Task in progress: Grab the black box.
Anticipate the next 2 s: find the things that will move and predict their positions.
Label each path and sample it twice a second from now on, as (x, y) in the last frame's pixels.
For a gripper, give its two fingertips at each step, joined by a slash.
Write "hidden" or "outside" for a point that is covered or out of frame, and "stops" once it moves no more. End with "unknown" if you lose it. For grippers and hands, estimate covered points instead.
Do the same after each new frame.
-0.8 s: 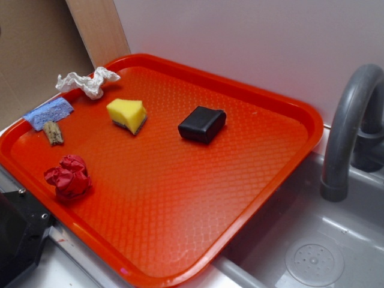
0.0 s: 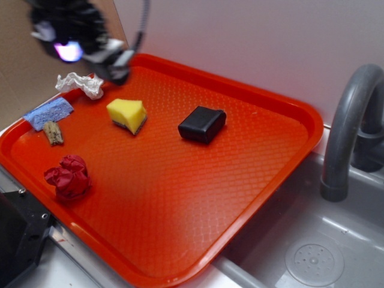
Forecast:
black box: (202, 124) (213, 121) (224, 118) (212, 104) (106, 48)
robot's right gripper: (88, 56)/(125, 70) (170, 91)/(207, 94) (209, 116)/(244, 121) (214, 114)/(246, 122) (115, 46)/(138, 59)

